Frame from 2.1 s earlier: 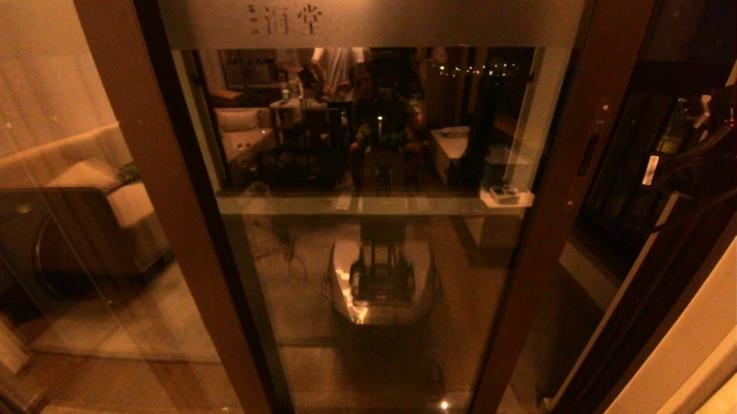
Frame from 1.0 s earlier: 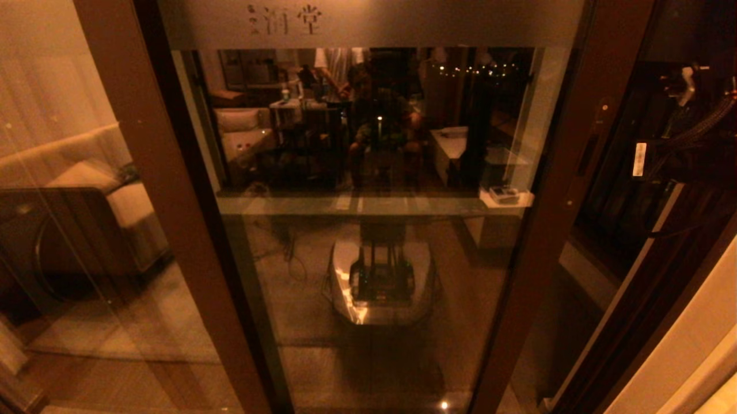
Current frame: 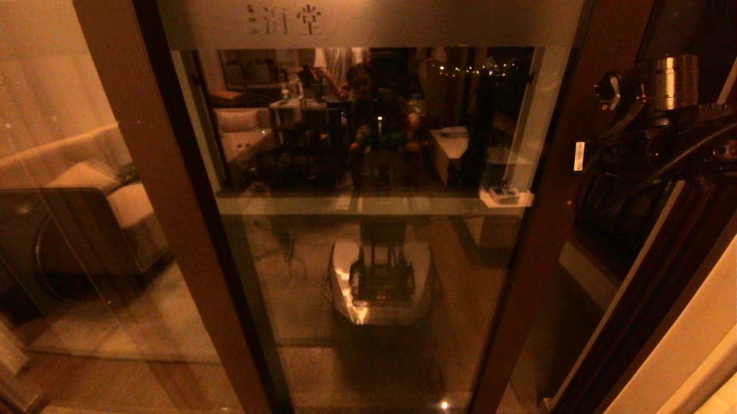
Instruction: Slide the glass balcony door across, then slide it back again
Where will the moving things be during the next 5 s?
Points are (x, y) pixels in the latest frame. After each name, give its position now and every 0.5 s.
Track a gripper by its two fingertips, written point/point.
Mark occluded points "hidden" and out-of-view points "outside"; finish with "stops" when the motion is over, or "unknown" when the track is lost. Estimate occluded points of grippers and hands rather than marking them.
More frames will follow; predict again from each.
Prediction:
sliding glass door: (325, 187) (325, 188) (327, 190) (333, 190) (349, 188) (372, 187) (380, 187) stops
right gripper: (569, 158)/(572, 153) (568, 159)/(572, 154) (570, 159)/(573, 154) (575, 159)/(579, 155) (591, 162)/(594, 157) (616, 168)/(619, 163) (639, 162)/(643, 158) (658, 157)/(662, 152) (663, 155)/(667, 151) (647, 172)/(651, 167) (638, 170)/(642, 166)

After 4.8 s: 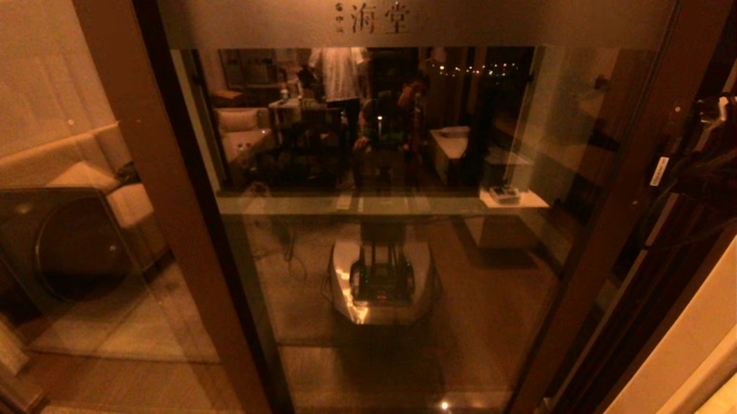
sliding glass door: (386, 187) (386, 187) (386, 187) (386, 187) (386, 187) (390, 190) (398, 189) (411, 188) (418, 187) (420, 187) (424, 187)
right gripper: (636, 174)/(639, 169) (642, 165)/(645, 160) (628, 160)/(632, 155) (622, 163)/(625, 158) (623, 163)/(626, 159) (622, 164)/(625, 160) (630, 164)/(633, 160) (643, 164)/(647, 160) (651, 164)/(654, 160) stops

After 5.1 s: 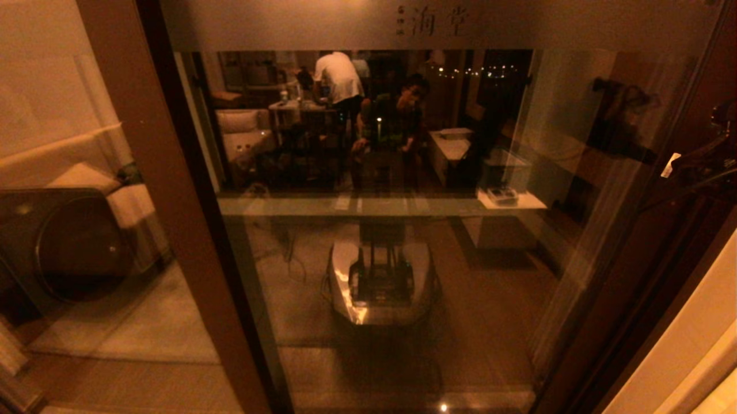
sliding glass door: (426, 187) (434, 187) (438, 187) stops
right gripper: (656, 164)/(660, 160) (665, 164)/(668, 160) (669, 164)/(673, 160) (670, 164)/(673, 160) (675, 164)/(678, 159) (694, 158)/(698, 153) outside outside outside outside outside

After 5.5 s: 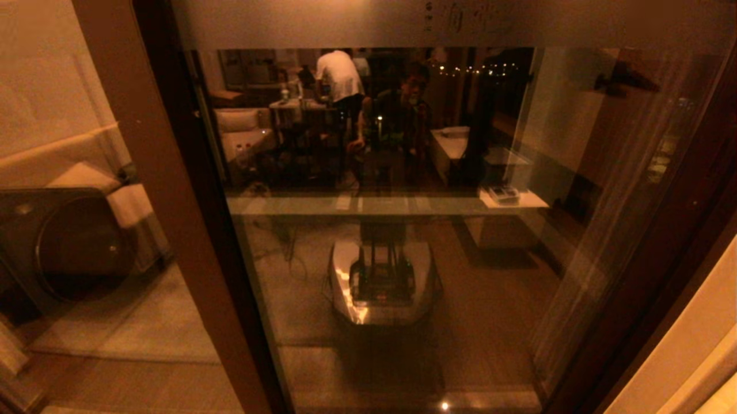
right gripper: outside outside (701, 136)/(705, 131) (690, 140)/(693, 136) (688, 143)/(692, 138) (687, 145)/(690, 140) (692, 146)/(695, 141) stops

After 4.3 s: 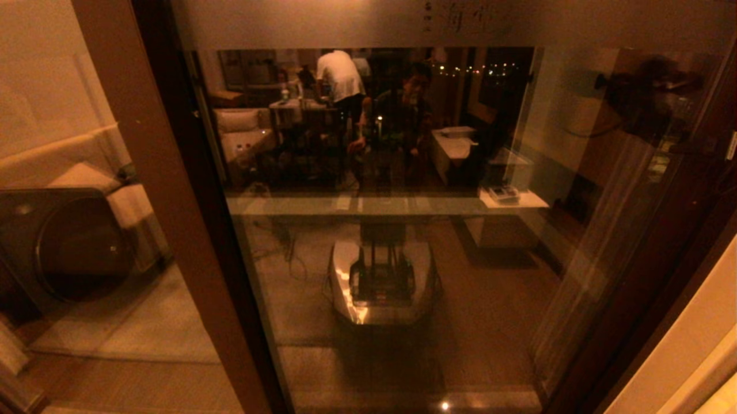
right gripper: (700, 147)/(704, 143) (697, 148)/(700, 144) (694, 149)/(698, 145) (710, 149)/(713, 145) (711, 151)/(715, 147) (706, 152)/(710, 147) (698, 152)/(701, 147) (692, 152)/(695, 147) (691, 153)/(694, 148) stops

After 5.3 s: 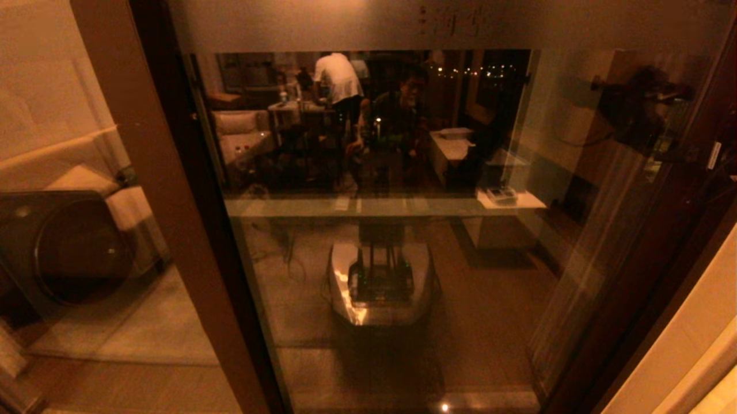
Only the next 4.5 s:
sliding glass door: (439, 187) (434, 187) (424, 187) (420, 187) (420, 187) (420, 187) (419, 187) (418, 187) (412, 187) (407, 187)
right gripper: (685, 158)/(689, 153) (681, 158)/(684, 153) (673, 158)/(677, 153) (671, 157)/(674, 152) (671, 157)/(674, 152) (670, 158)/(673, 153) (669, 158)/(673, 153) (668, 158)/(671, 154) (663, 159)/(667, 155) (659, 160)/(662, 155)

